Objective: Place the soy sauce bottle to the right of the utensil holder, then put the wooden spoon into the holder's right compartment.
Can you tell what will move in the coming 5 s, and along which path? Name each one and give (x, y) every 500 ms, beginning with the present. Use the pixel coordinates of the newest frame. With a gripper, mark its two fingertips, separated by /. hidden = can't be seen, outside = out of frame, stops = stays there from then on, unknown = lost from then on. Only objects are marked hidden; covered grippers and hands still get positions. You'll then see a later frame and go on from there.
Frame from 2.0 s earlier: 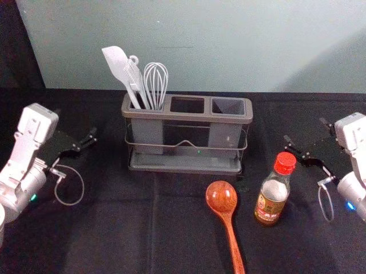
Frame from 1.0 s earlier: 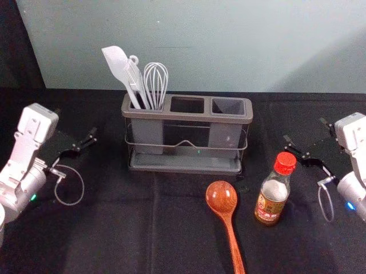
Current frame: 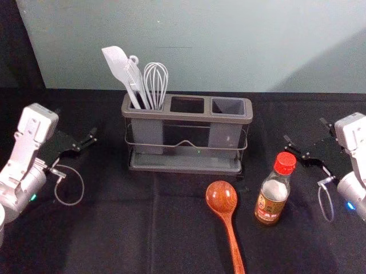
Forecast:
soy sauce bottle with red cap: (274, 191) (274, 191) (274, 191) (274, 191) (274, 191) (274, 191) (274, 191) (274, 191) (274, 191) (276, 192) (275, 184)
robot's right gripper: (286, 140)/(319, 123) (286, 140)/(319, 123) (286, 140)/(319, 123) (286, 140)/(319, 123) (292, 150)/(325, 130) (310, 174)/(342, 149) (296, 193)/(322, 162) (266, 171)/(291, 143) (257, 165)/(277, 144) (264, 162)/(274, 152) (262, 158)/(272, 147)

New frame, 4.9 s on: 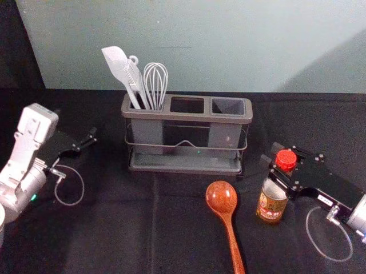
soy sauce bottle with red cap: (276, 188) (270, 155) (262, 143) (265, 144) (271, 141) (274, 136) (270, 130) (265, 133) (263, 135) stops
robot's right gripper: (263, 160)/(272, 149) (258, 126)/(268, 116) (247, 115)/(256, 105) (251, 116)/(260, 106) (260, 116)/(270, 107) (266, 104)/(276, 97) (262, 99)/(272, 94) (256, 101)/(270, 94) (261, 95)/(289, 78) (246, 131)/(273, 107) (224, 166)/(249, 140)

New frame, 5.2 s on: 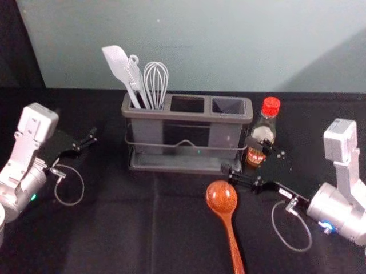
wooden spoon: (227, 223) (227, 223) (227, 223) (227, 223) (227, 223) (227, 223) (227, 223) (227, 223) (231, 216) (238, 205) (246, 177)
robot's right gripper: (222, 168)/(247, 143) (224, 166)/(249, 140) (219, 184)/(244, 161) (215, 198)/(242, 178) (208, 199)/(236, 180) (203, 196)/(233, 180) (202, 200)/(232, 184) (203, 204)/(232, 188) (205, 205)/(230, 191) (211, 188)/(236, 171) (220, 155)/(247, 133)

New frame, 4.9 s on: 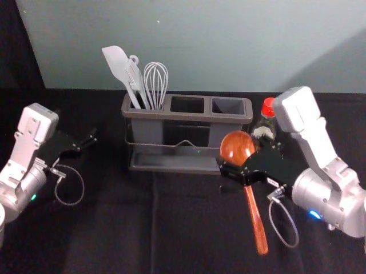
wooden spoon: (246, 182) (246, 156) (249, 147) (250, 146) (244, 112) (237, 74) (231, 65) (225, 56) (221, 65) (221, 90) (220, 99)
robot's right gripper: (219, 161)/(246, 140) (219, 137)/(247, 111) (224, 127)/(255, 102) (225, 127)/(255, 103) (219, 99)/(249, 74) (211, 48)/(241, 20) (205, 23)/outside (198, 23)/outside (196, 49)/(225, 22) (198, 78)/(225, 53) (200, 86)/(227, 60)

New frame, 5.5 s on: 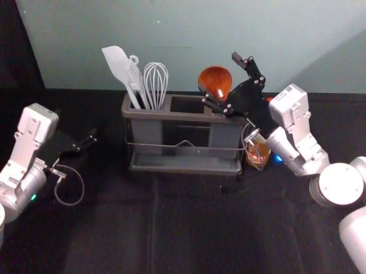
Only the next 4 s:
robot's right gripper: (200, 86)/(232, 57) (202, 83)/(237, 54) (209, 107)/(246, 76) (277, 92)/(322, 72) (295, 101)/(335, 88) (284, 131)/(319, 120) (279, 129)/(312, 116) stops

